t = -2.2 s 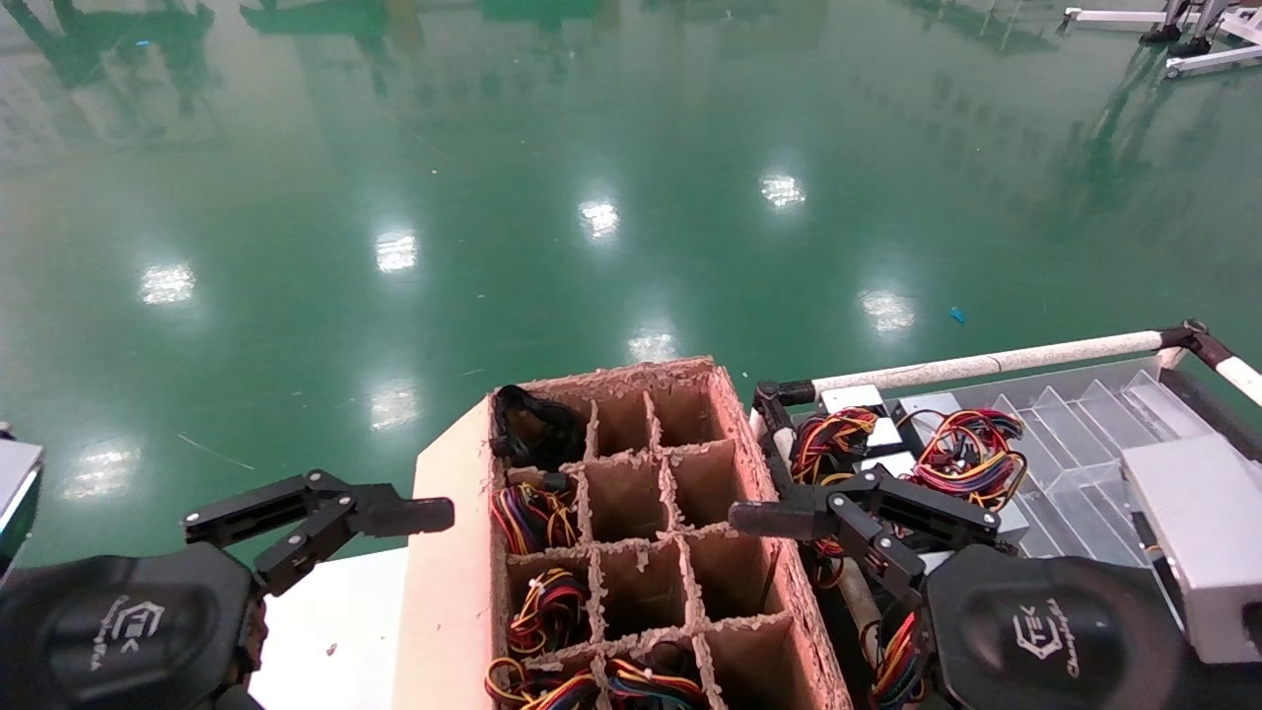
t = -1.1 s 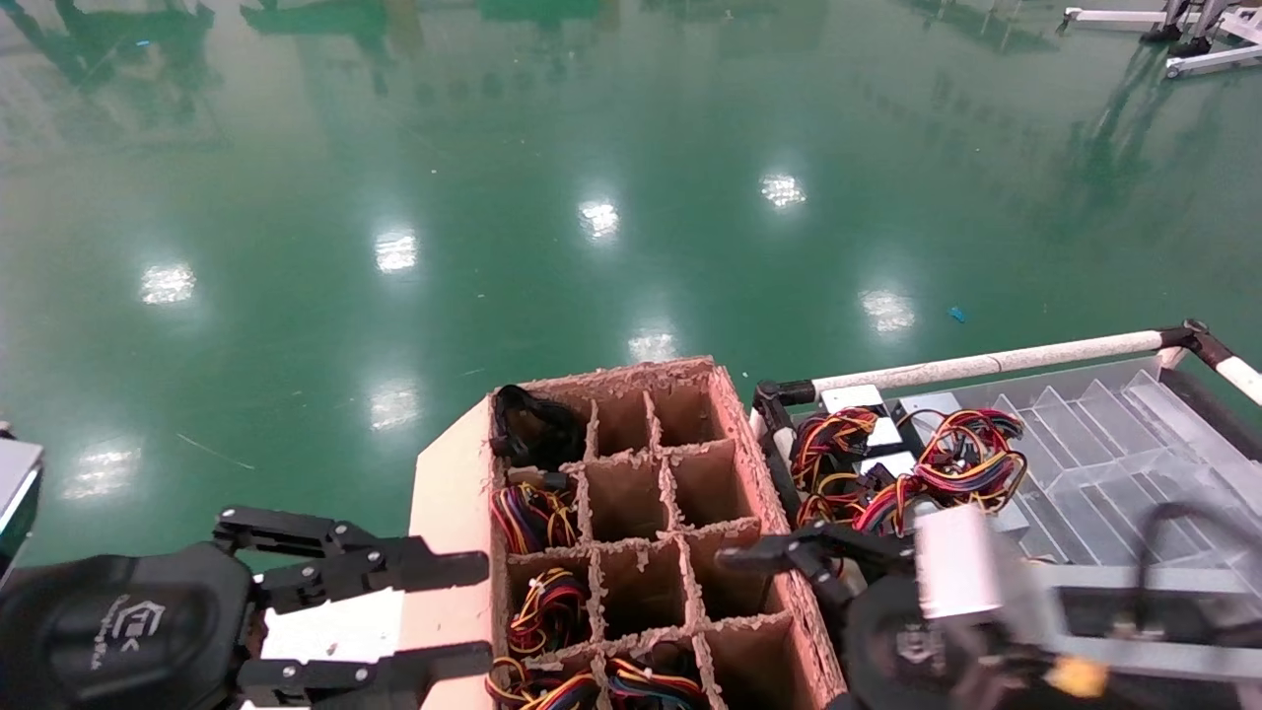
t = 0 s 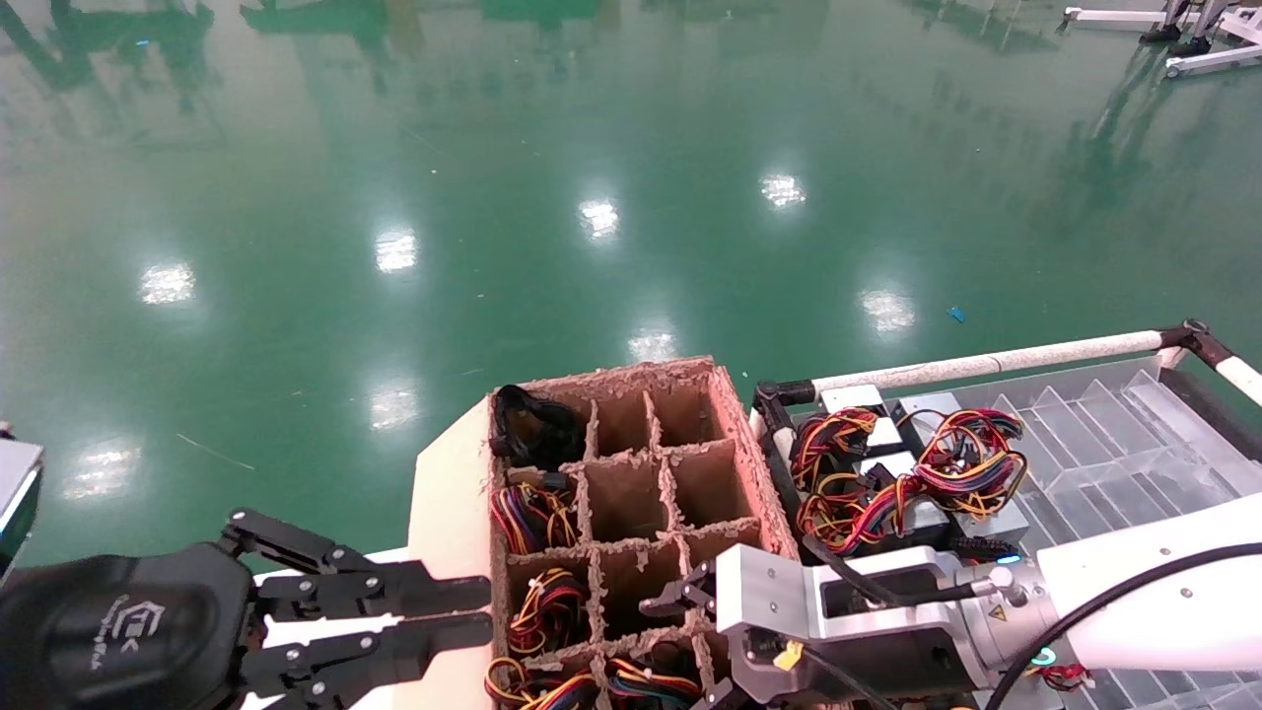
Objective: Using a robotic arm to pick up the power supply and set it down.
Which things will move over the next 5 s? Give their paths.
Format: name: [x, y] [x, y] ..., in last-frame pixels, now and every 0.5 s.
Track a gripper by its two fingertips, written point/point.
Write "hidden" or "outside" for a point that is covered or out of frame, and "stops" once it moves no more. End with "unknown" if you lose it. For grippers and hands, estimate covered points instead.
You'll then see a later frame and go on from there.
grey power supply with coloured cables: [655, 694] [655, 694] [653, 694] [676, 608] [706, 501] [970, 320] [1215, 472] [1250, 635] [1216, 658] [1186, 675] [1178, 683]
robot's left gripper: [488, 615]/[489, 597] [483, 646]/[485, 569] [463, 702]/[469, 531] outside/[455, 513] stops
robot's right gripper: outside/[658, 622] [652, 707]/[654, 652] [657, 690]/[658, 673] [665, 607]/[666, 599] [748, 363]/[750, 355] [1067, 156]/[1072, 146] outside outside outside outside outside

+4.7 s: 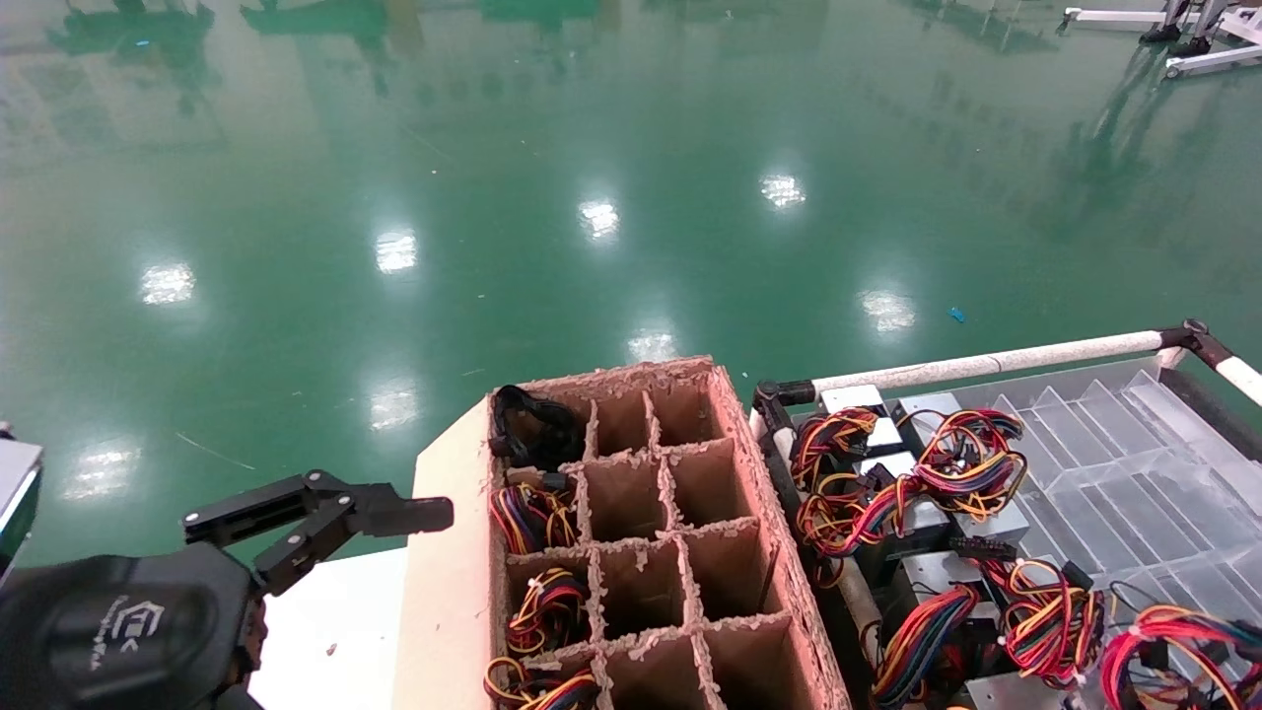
grey power supply with coloured cables: [1175, 680] [1179, 684] [1183, 686] [1183, 680] [1191, 686] [1223, 696] [1189, 678] [1180, 682] [1177, 684] [1168, 687] [1161, 688]
robot's right gripper: outside outside outside outside outside outside outside outside outside outside [1217, 621]/[1228, 535]

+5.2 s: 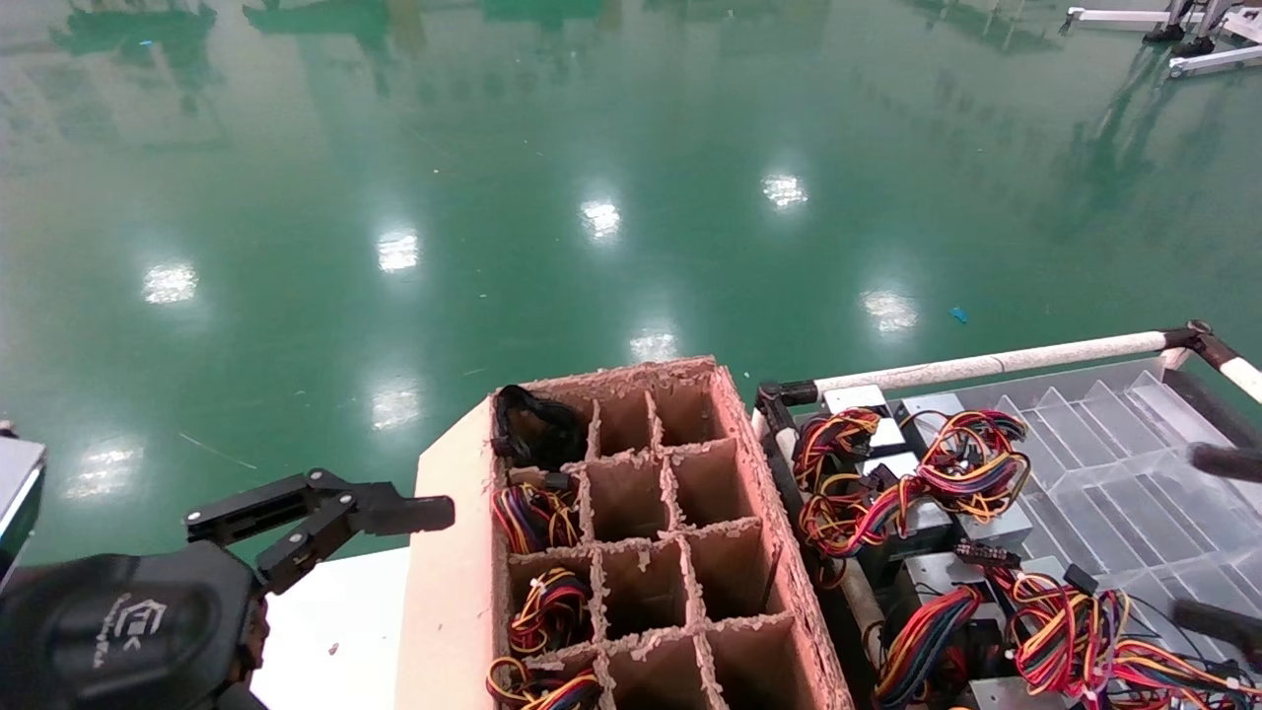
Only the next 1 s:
robot's right gripper: [1169, 627]/[1179, 521] [1028, 650]/[1028, 515] [913, 676]/[910, 525]

